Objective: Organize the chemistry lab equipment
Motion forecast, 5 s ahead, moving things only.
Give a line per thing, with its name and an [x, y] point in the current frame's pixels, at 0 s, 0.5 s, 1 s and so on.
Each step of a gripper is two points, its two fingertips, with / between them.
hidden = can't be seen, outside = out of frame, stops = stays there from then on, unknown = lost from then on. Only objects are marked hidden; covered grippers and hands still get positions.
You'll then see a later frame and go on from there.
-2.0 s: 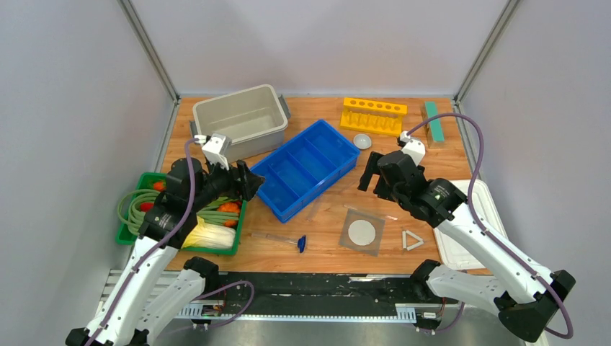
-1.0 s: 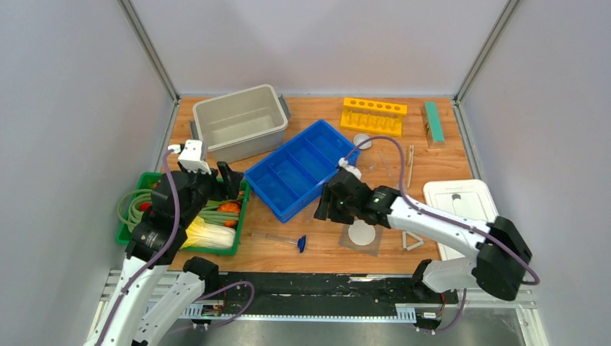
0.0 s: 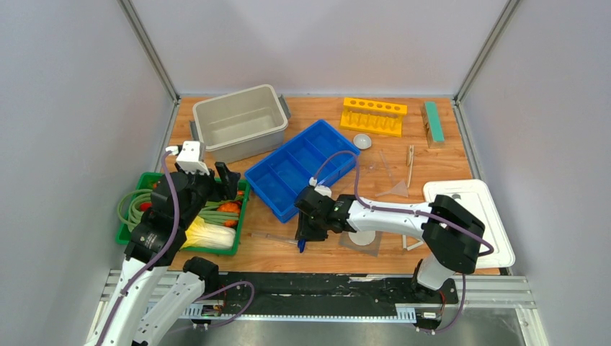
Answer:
graduated cylinder with blue base: [281, 240] [282, 241] [287, 241] [297, 213] [315, 152] [327, 128] [331, 136] [331, 139] [331, 140] [331, 142] [331, 147]
robot's right gripper: [297, 237]/[305, 238] [301, 237]/[305, 238] [312, 235]/[312, 235] [324, 219]/[324, 219] [341, 152]/[341, 152] [349, 140]/[349, 140] [348, 145]/[348, 145] [347, 147]/[348, 148] [349, 149]/[349, 149] [349, 150]/[349, 151] [351, 153]/[352, 154]

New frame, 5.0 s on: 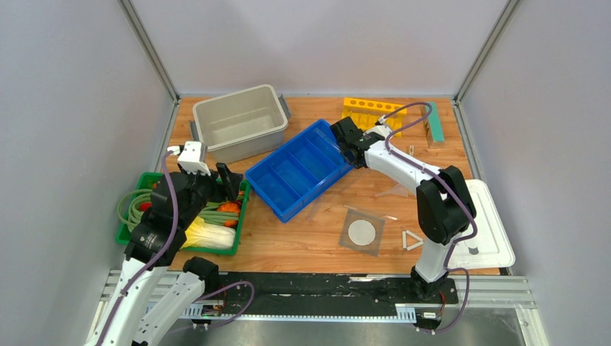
clear glass measuring cylinder: hidden hidden hidden [373, 161] [373, 161] [373, 161] [374, 161] [375, 164] [372, 168] [359, 164] [324, 147]
robot's right gripper: [351, 153]/[352, 154] [349, 155]/[351, 157] [347, 146]/[353, 151] [369, 151]/[384, 157] [366, 154]/[381, 157] [370, 160]/[381, 162] [369, 162]/[377, 163] [375, 167]/[377, 168] [380, 164]/[381, 165] [382, 159]/[382, 160] [343, 150]/[343, 151]

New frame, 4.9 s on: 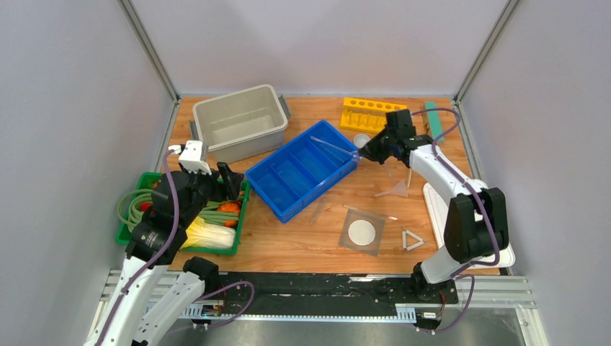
clear glass measuring cylinder: [336, 147] [310, 149] [310, 155] [309, 161] [311, 166] stops
robot's right gripper: [359, 151]/[360, 152] [332, 156]/[332, 156] [333, 164]/[333, 164] [331, 167]/[332, 169] [331, 158]/[334, 163] [334, 151]/[344, 156] [395, 173]/[409, 180] [396, 174]/[411, 181] [398, 180]/[408, 184] [398, 185]/[401, 186] [399, 177]/[399, 177]

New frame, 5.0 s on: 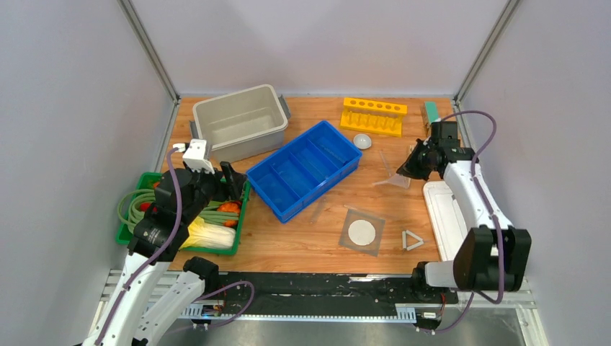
clear plastic funnel: [395, 181] [340, 165] [302, 159] [295, 165] [293, 176] [294, 179] stops
robot's right gripper: [398, 172]/[398, 172] [346, 157]/[346, 157] [309, 153]/[310, 153] [306, 161]/[306, 162] [303, 171]/[303, 171] [302, 172]/[305, 177] [319, 157]/[328, 164] [364, 196]/[377, 202] [358, 197]/[372, 194] [340, 206]/[352, 198] [340, 207]/[350, 198]

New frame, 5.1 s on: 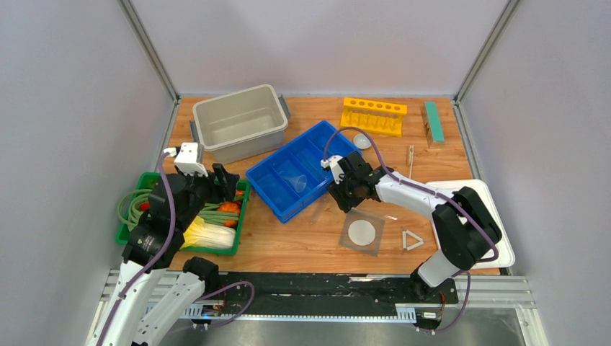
glass test tube: [370, 212] [370, 212] [370, 212] [370, 212] [370, 213] [370, 218] [356, 196] [341, 184] [327, 184] [322, 184] [317, 183]
robot's left gripper: [216, 173]/[238, 174] [216, 173]/[237, 174] [216, 173]/[237, 174] [216, 173]/[237, 174] [216, 173]/[237, 174] [216, 173]/[237, 174] [230, 172]/[249, 175] [275, 168]/[290, 175] [308, 173]/[321, 181] stops
robot's right gripper: [341, 207]/[350, 199] [343, 210]/[351, 203] [345, 206]/[350, 201] [343, 200]/[349, 193] [345, 207]/[351, 199] [347, 204]/[349, 201] [345, 186]/[348, 183] [331, 158]/[335, 156] [321, 151]/[325, 150] [318, 152]/[322, 152] [325, 156]/[328, 156]

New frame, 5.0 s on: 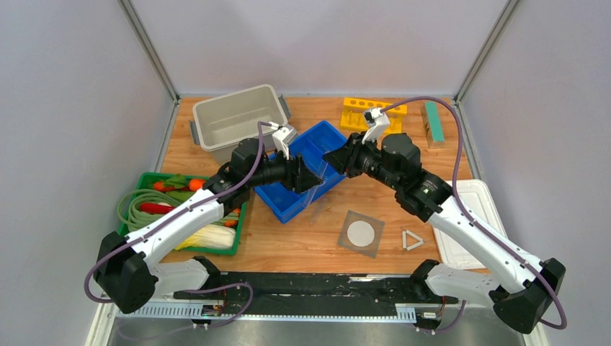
glass test tube: [316, 184] [329, 170] hidden hidden hidden hidden hidden [397, 116] stops
robot's left gripper: [312, 173]/[322, 180] [308, 176]/[320, 184] [267, 161]/[286, 175] [233, 167]/[256, 177] [229, 166]/[253, 175] stops
robot's right gripper: [324, 156]/[328, 155] [334, 148]/[338, 148] [377, 105]/[382, 105] [410, 81]/[414, 81] [407, 82]/[411, 83] [406, 82]/[411, 82] [405, 89]/[409, 89] [401, 97]/[406, 98] [397, 106]/[410, 107] [388, 132]/[401, 133] [382, 152]/[391, 152]

